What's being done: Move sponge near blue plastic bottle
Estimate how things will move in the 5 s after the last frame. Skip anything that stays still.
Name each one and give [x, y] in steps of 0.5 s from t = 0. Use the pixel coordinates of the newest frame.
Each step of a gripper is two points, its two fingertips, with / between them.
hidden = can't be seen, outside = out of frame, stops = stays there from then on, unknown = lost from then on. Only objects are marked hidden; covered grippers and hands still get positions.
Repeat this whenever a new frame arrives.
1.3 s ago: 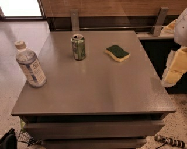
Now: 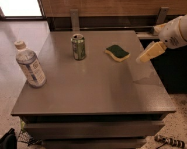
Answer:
green and yellow sponge: [117, 53] [117, 53] [117, 53] [117, 53] [117, 53] [117, 53] [117, 52] [116, 52] [115, 51] [111, 51] [104, 54]
white robot gripper with yellow fingers: [138, 61]/[154, 28] [130, 59]/[149, 30] [123, 57]/[143, 32] [120, 60]/[139, 38] [116, 63]/[135, 43] [114, 63]/[129, 46] [114, 59]/[123, 48] [114, 59]/[122, 49] [114, 58]/[121, 48] [110, 58]/[117, 47] [103, 62]/[110, 49]

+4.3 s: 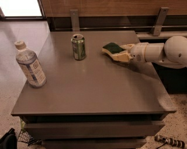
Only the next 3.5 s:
green and yellow sponge: [114, 50] [107, 53] [99, 56] [87, 63] [70, 73] [60, 77] [59, 77] [62, 85]
white robot gripper with yellow fingers: [113, 57]/[120, 47] [106, 60]/[113, 49] [98, 64]/[106, 51] [86, 72]/[94, 56] [70, 81]/[77, 65] [60, 86]/[67, 69] [59, 86]/[66, 69] [57, 92]/[69, 67]

